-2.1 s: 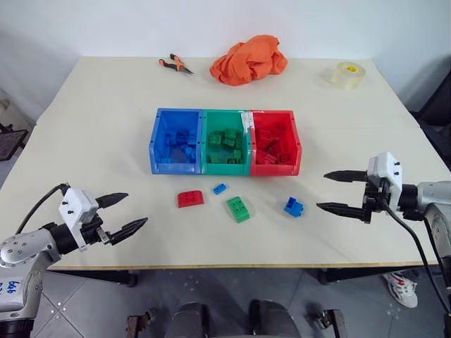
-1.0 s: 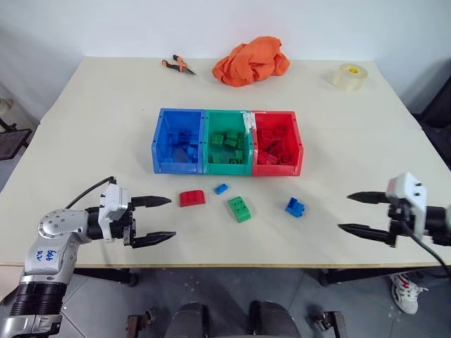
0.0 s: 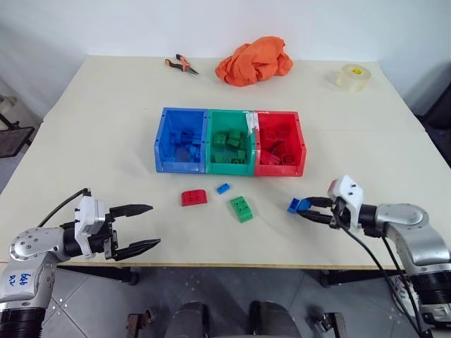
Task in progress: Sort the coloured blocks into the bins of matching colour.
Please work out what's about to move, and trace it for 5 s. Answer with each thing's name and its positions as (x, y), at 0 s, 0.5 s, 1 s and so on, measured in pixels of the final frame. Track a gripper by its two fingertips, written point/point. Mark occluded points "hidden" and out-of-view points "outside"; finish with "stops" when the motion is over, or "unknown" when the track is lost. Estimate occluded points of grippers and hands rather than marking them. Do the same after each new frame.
blue square block: (304, 205) (250, 161) (183, 129) (171, 143) (177, 142) stops
narrow blue block: (293, 206) (287, 204) hidden (285, 204) (290, 205) (277, 189) (265, 171) (252, 153) (202, 150) (171, 153) (174, 153)
left gripper: (154, 208)/(161, 240) (154, 195)/(162, 227) (154, 194)/(164, 225) (156, 191)/(166, 222) (147, 196)/(156, 227) (146, 196)/(155, 226) (148, 194)/(157, 225) (150, 192)/(160, 223) stops
right gripper: (303, 200)/(296, 212) (252, 154)/(244, 168) (186, 123)/(175, 136) (192, 107)/(175, 130) (297, 170)/(288, 196) (294, 172)/(286, 195) (271, 159)/(262, 179) (248, 146)/(239, 162) (211, 123)/(198, 144) (197, 112)/(180, 138) (221, 142)/(205, 167)

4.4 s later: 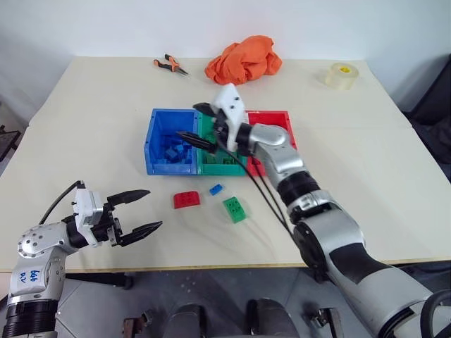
green curved block: (235, 210) (237, 210) (238, 209) (238, 208) (236, 202) (233, 149) (226, 149) stops
right gripper: (192, 106)/(175, 132) (216, 136)/(200, 161) (240, 166)/(225, 190) (247, 188)/(233, 210) (244, 196)/(234, 209) (242, 142)/(231, 157) (244, 133)/(232, 153) (274, 185)/(269, 207) (265, 186)/(259, 207) (227, 182)/(223, 204) (213, 184)/(210, 204)

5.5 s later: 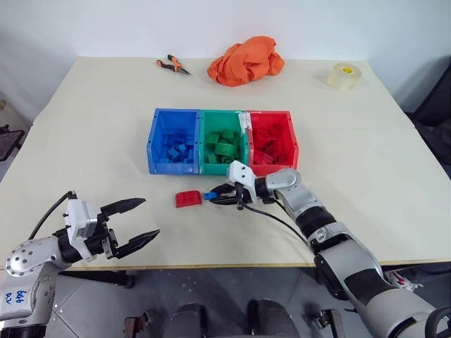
blue square block: (174, 142) (171, 143) (171, 143) (174, 142) (174, 142) (179, 141) (181, 140) (184, 140) (189, 139) (185, 139) (182, 140)
narrow blue block: (173, 153) (169, 154) (170, 154) (171, 154) (172, 154) (177, 153) (178, 153) (182, 152) (186, 151) hidden hidden
green curved block: (225, 149) (222, 149) (222, 150) (225, 149) (226, 149) (230, 149) (232, 149) (235, 149) (239, 149) (236, 149) (232, 149)
small light blue block: (211, 196) (211, 174) (173, 137) (170, 144) (171, 144) (176, 143) (177, 142) (181, 142) (185, 141) (182, 141) (178, 142)
red curved block: (188, 199) (185, 199) (185, 200) (188, 199) (188, 199) (192, 198) (193, 197) (208, 197) (241, 195) (254, 174) (268, 152)
left gripper: (146, 200)/(160, 230) (146, 198)/(160, 227) (148, 195)/(163, 225) (146, 198)/(161, 227) (141, 201)/(156, 230) (146, 197)/(163, 224) (168, 188)/(185, 212) (196, 186)/(209, 205) (233, 192)/(238, 205) (240, 159)/(250, 180) (248, 127)/(263, 154)
right gripper: (210, 192)/(209, 201) (212, 170)/(210, 179) (191, 129)/(185, 145) (234, 146)/(227, 168) (300, 181)/(297, 203) (297, 176)/(293, 198) (293, 177)/(288, 200) (296, 178)/(290, 200) (304, 175)/(296, 197) (312, 173)/(302, 194) (321, 170)/(309, 191)

